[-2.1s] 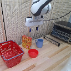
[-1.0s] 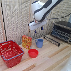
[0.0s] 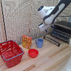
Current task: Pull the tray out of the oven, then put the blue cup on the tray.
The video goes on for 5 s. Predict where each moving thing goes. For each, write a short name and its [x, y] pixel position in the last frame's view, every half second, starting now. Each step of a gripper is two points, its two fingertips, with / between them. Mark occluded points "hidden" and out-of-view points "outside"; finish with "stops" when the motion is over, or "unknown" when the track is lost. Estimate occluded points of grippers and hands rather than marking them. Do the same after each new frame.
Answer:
dark oven tray: [64, 32] [64, 32] [64, 32] [64, 32] [64, 32] [64, 32] [64, 32] [64, 32] [63, 32] [62, 33] [61, 33]
gripper: [52, 27]/[47, 31] [55, 28]/[50, 32] [58, 27]/[53, 31] [60, 27]/[55, 31] [60, 29]/[56, 32] [59, 31]/[55, 35] [60, 31]/[57, 35] [60, 31]/[57, 34] [59, 32]/[59, 32] [58, 32]/[57, 32] [54, 33]/[54, 34]

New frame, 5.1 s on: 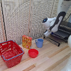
blue cup: [40, 43] [40, 43] [40, 43] [40, 43] [40, 43] [40, 43] [40, 43] [40, 43] [40, 43] [41, 43] [41, 43]
gripper: [53, 34]/[53, 34] [53, 34]/[52, 34] [54, 31]/[50, 34] [52, 31]/[48, 34] [50, 32]/[46, 35] [48, 32]/[43, 33] [48, 33]/[42, 34] [49, 36]/[43, 36] [50, 41]/[44, 41] [50, 43]/[44, 43] [49, 43]/[45, 43]

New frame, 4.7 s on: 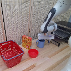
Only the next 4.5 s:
blue cup: [41, 43] [42, 43] [42, 42] [42, 35] [43, 31] [44, 27] [46, 25] [49, 25] [52, 25] [55, 26]
gripper: [49, 43]/[44, 43] [47, 43]/[46, 43] [47, 41]/[46, 41] [47, 35]/[46, 35] [47, 28]/[47, 28] [49, 24]/[49, 24] [49, 26]/[48, 25] [52, 25]/[51, 25] [57, 25]/[57, 25] [59, 27]/[59, 27]

